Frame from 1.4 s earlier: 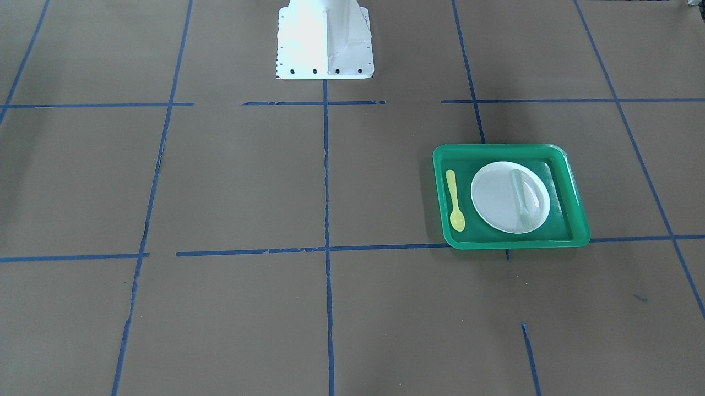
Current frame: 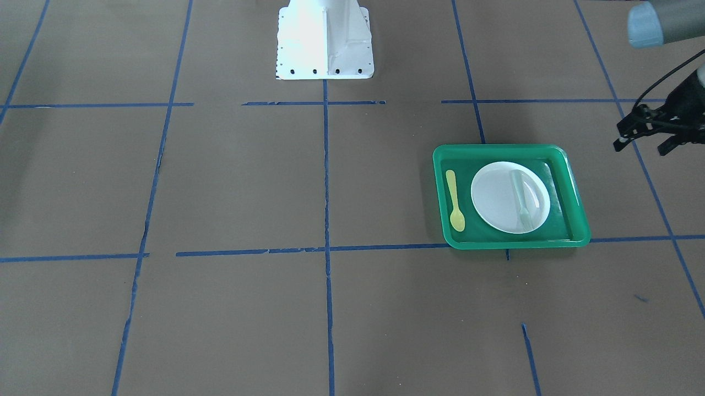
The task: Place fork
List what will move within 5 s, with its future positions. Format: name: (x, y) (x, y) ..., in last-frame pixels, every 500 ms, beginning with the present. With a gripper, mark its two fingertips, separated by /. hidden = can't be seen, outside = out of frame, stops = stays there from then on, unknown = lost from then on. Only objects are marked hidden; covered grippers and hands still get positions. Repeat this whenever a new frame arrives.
pale green plastic fork: (521, 197) (521, 197) (521, 197) (521, 197) (522, 198) (526, 201) (530, 205) (540, 203) (555, 199) (570, 194) (567, 196)
robot's left gripper: (656, 154)/(616, 149) (574, 178)/(536, 173) (541, 185)/(508, 182) (529, 192)/(503, 189) (526, 195)/(501, 193) (526, 196)/(503, 194) (522, 198)/(515, 197) (549, 201)/(541, 200) (580, 193)/(572, 192) (572, 190)/(565, 189) (562, 186)/(555, 186)

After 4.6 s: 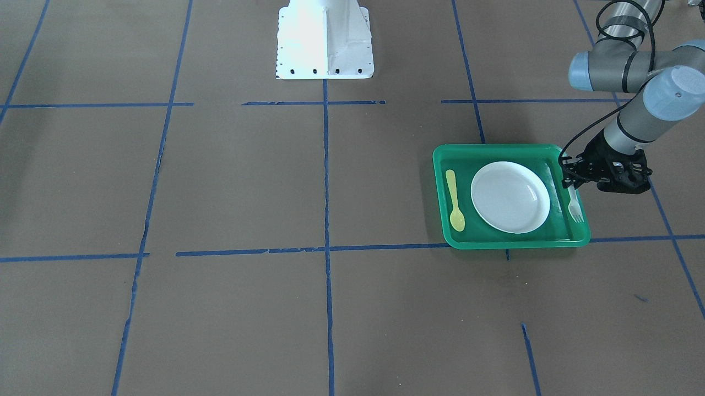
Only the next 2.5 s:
pale green plastic fork: (572, 194) (566, 196) (561, 198) stops
robot's left gripper: (569, 188)/(562, 188) (563, 187)/(556, 186) (564, 190)/(553, 189) (581, 189)/(546, 185) (682, 190)/(640, 183) outside

